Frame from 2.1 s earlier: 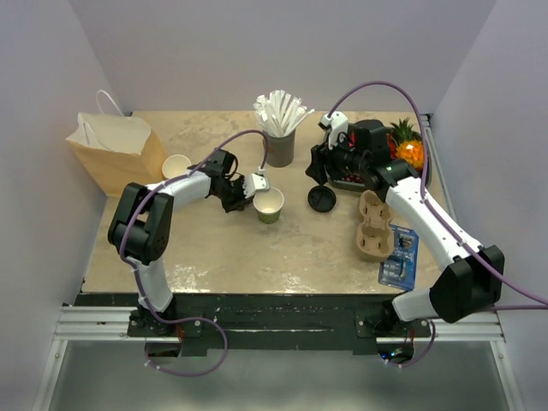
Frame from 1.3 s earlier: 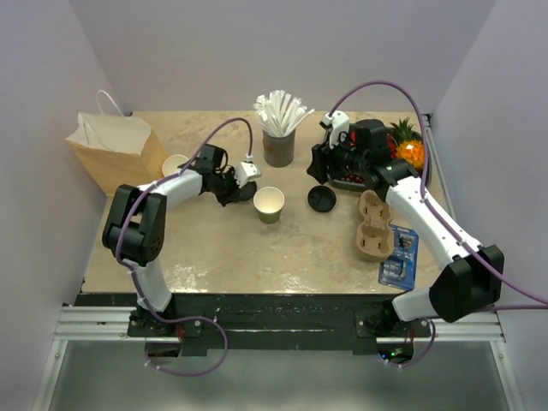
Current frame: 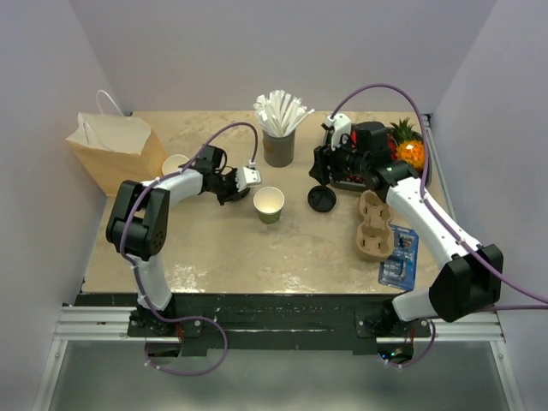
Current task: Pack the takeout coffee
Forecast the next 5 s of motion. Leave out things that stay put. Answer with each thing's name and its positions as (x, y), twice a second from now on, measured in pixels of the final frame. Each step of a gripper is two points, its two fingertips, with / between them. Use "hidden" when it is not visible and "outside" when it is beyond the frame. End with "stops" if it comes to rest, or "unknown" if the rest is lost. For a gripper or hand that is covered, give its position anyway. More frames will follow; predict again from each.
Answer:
black cup lid: (237, 186) (235, 176) (257, 174) (272, 191) (274, 196) (272, 198) (271, 195) stops
robot's left gripper: (240, 198)/(240, 198) (239, 182)/(239, 182) (259, 171)/(259, 171) (271, 185)/(271, 185) (273, 193)/(273, 193) (271, 193)/(271, 193) (264, 189)/(264, 189) (260, 187)/(260, 187) (259, 188)/(260, 188) (255, 188)/(257, 188) (253, 187)/(256, 189)
robot's right gripper: (310, 173)/(326, 163) (310, 172)/(326, 162) (301, 180)/(314, 169) (296, 193)/(308, 184) (292, 192)/(304, 185) (290, 192)/(303, 187) (282, 193)/(295, 187) (281, 191)/(294, 184) (278, 190)/(291, 184) stops

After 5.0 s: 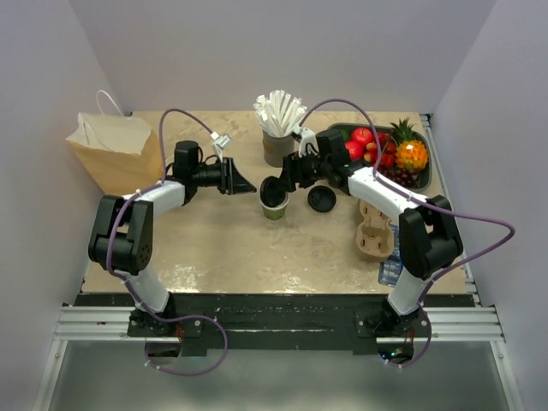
robot's left gripper: (253, 187)/(256, 189) (255, 179)/(259, 182) (260, 183)/(264, 185) (262, 184)/(266, 187) (263, 183)/(267, 186) (257, 173)/(262, 175) (258, 176)/(262, 178) (258, 179)/(262, 181) (262, 187)/(266, 189) stops

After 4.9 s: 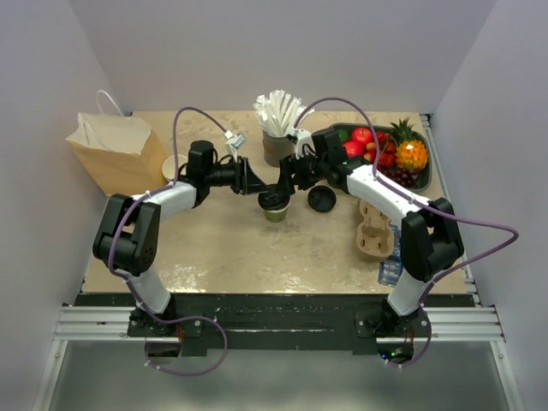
robot's left gripper: (265, 187)/(270, 189) (268, 188)/(272, 190) (265, 176)/(270, 179) (259, 188)/(264, 191) (258, 194)/(263, 196) (259, 197)/(264, 199) (262, 196)/(267, 198) (263, 194)/(268, 196) (265, 195)/(269, 196) stops
robot's right gripper: (276, 191)/(291, 183) (277, 195)/(293, 188) (279, 196)/(296, 188) (280, 196)/(297, 188) (280, 197)/(297, 189) (279, 196)/(291, 191) (279, 197)/(287, 193) (279, 196)/(288, 193) (278, 198)/(285, 197) (276, 203)/(286, 202) (276, 206)/(285, 206)

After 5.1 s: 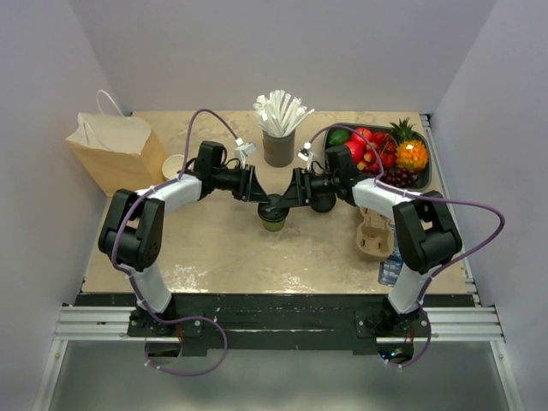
robot's right gripper: (276, 206)/(285, 206) (281, 202)/(289, 203) (286, 200)/(292, 201) (288, 199)/(294, 200) (288, 201)/(295, 203) (287, 203)/(294, 204) (290, 201)/(298, 201) (288, 201)/(297, 201) (288, 202)/(297, 200) (288, 201)/(301, 198) (288, 210)/(301, 207)

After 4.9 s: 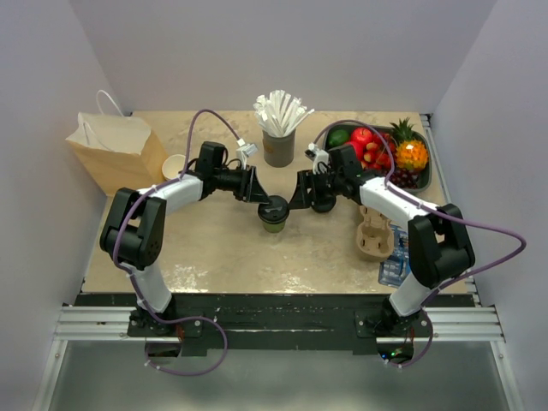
robot's right gripper: (288, 208)/(301, 205) (287, 213)/(299, 210) (292, 221)/(306, 219) (290, 223)/(303, 218) (286, 220)/(298, 214) (284, 217)/(296, 213) (283, 218)/(297, 218) (284, 214)/(297, 214) (286, 199)/(300, 198) (284, 201)/(296, 202) (284, 206)/(293, 208)

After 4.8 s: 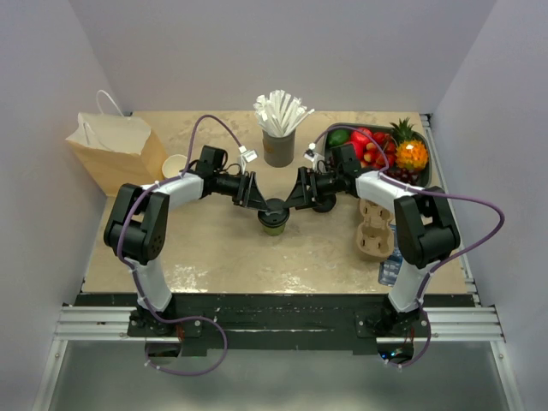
green paper cup: (273, 218) (273, 218) (273, 217) (273, 216) (273, 216) (273, 216) (271, 217) (270, 217) (258, 222) (247, 226) (248, 227)
black cup lid: (273, 212) (273, 212) (273, 212) (273, 211) (273, 211) (273, 211) (271, 212) (269, 212) (257, 217) (246, 221) (247, 222)
robot's left gripper: (265, 208)/(270, 209) (265, 208)/(270, 210) (265, 208)/(269, 209) (264, 201)/(269, 205) (260, 202)/(266, 206) (261, 201)/(267, 204) (262, 201)/(267, 204) (265, 185)/(270, 190) (244, 190)/(252, 200) (230, 213)/(237, 226) (237, 212)/(244, 223)
robot's right gripper: (284, 207)/(295, 208) (285, 207)/(290, 210) (286, 207)/(290, 212) (286, 195)/(295, 197) (286, 195)/(295, 197) (285, 197)/(293, 199) (283, 199)/(291, 201) (285, 210)/(295, 211) (266, 233)/(276, 230) (268, 226)/(279, 222) (259, 216)/(267, 214)

